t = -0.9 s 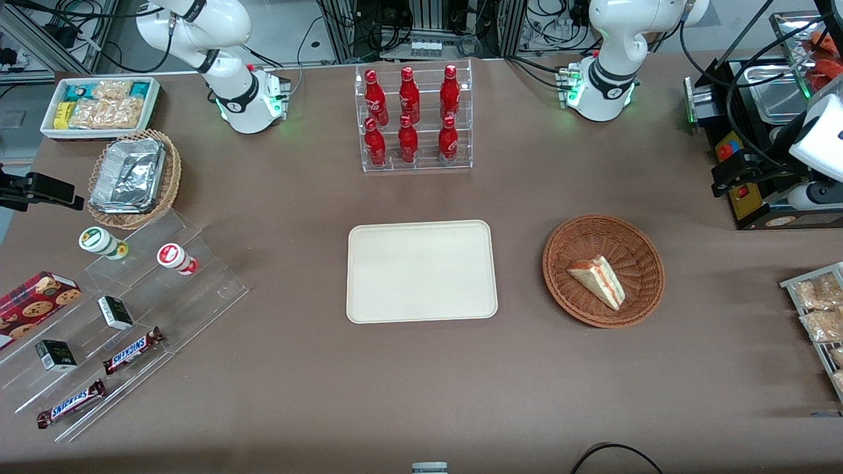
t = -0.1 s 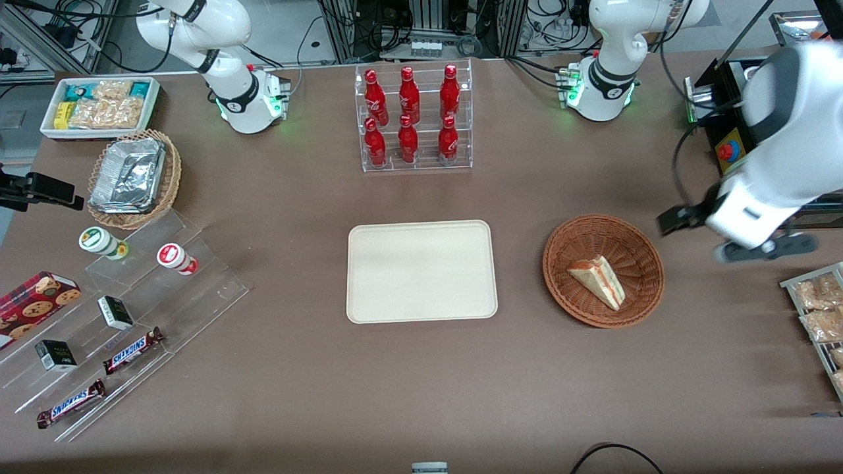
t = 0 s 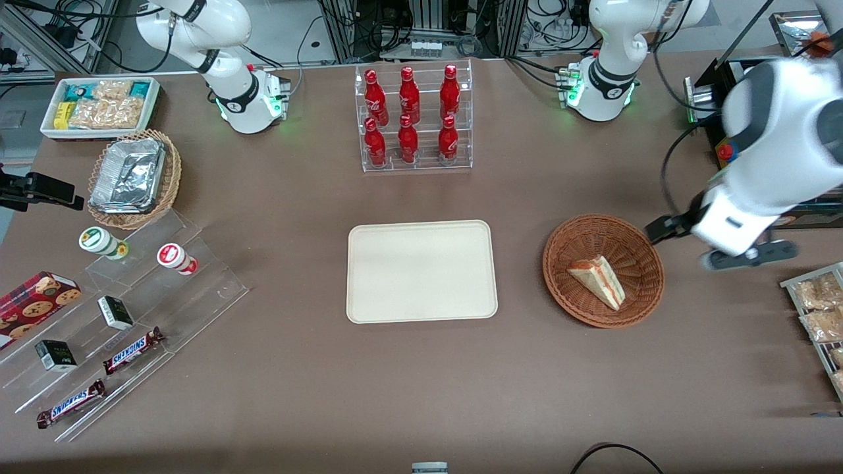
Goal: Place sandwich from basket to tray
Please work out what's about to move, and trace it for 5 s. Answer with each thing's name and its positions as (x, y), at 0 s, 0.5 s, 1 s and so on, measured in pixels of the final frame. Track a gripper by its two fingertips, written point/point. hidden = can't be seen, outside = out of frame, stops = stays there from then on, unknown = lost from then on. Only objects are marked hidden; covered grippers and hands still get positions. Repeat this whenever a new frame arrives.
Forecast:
wrapped triangular sandwich: (598, 280) (598, 280) (598, 280) (598, 280) (602, 288) (572, 280) (499, 273) (425, 273) stops
gripper: (652, 241)/(699, 233) (605, 272)/(635, 252) (591, 272)/(616, 251) (582, 280)/(606, 261) (594, 280)/(605, 272) (586, 260)/(592, 256) (478, 244)/(485, 242) (418, 251)/(425, 251) (415, 260)/(422, 260) (401, 264)/(430, 263) (406, 256)/(447, 250)

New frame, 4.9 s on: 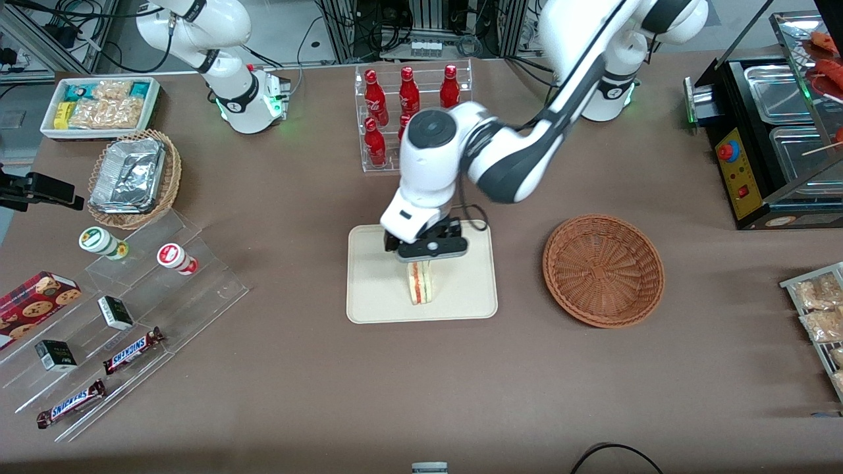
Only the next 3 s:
gripper: (401, 257)/(441, 252) (476, 245)/(521, 232) (575, 222)/(625, 212) (663, 181)/(718, 178) (707, 164)/(762, 163) (712, 181)/(769, 181) unknown

